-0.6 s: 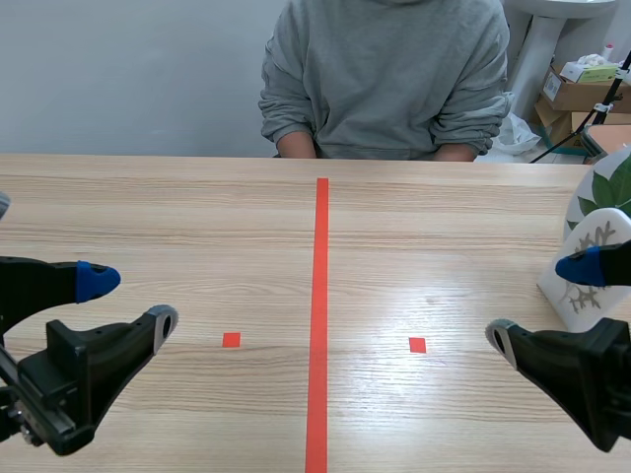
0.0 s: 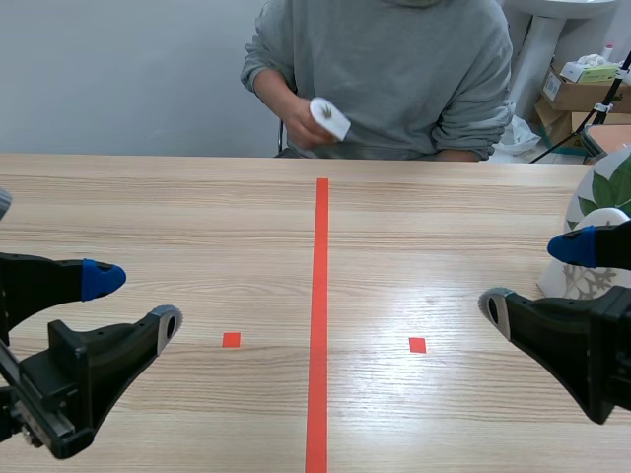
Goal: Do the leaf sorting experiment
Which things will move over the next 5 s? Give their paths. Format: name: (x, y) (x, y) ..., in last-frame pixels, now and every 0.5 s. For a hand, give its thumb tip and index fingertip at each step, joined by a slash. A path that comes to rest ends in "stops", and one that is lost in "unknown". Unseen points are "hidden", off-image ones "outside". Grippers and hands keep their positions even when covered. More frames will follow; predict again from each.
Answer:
small white arched plaque with leaf print: (330, 118) (324, 200) (319, 281) (317, 298) stops
human hand on the left: (324, 119)/(333, 141) (336, 200)/(313, 215) (347, 281)/(292, 290) outside outside outside outside outside outside outside (326, 159)/(314, 163)
robot's left gripper: (153, 292) (153, 293) (153, 293) (153, 293) (153, 293) (153, 293) (153, 293) (150, 301) (219, 315) (264, 290) (316, 299)
robot's right gripper: (524, 273) (525, 287) (525, 288) (533, 299) stops

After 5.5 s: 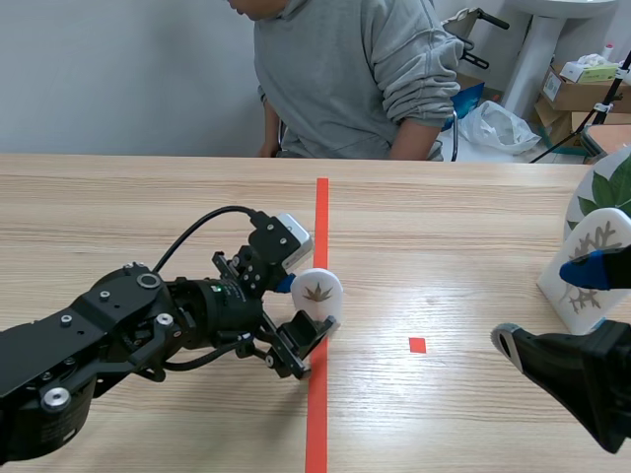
small white arched plaque with leaf print: (317, 298) (317, 298) (304, 282) (290, 266) (111, 208) (94, 221) (76, 234) (62, 244) stops
robot's left gripper: (311, 298) (315, 298) (315, 298) (284, 263) (105, 203) (59, 207) (59, 230) (59, 236) (54, 228) (105, 207) (144, 243)

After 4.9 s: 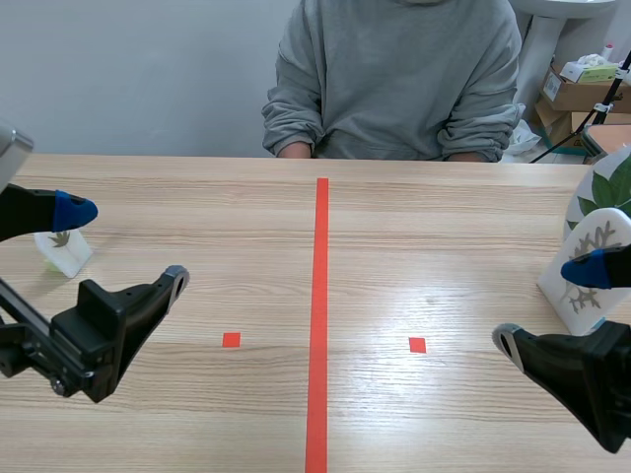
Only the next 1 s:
robot's left gripper: (141, 235) (149, 288) (149, 293)

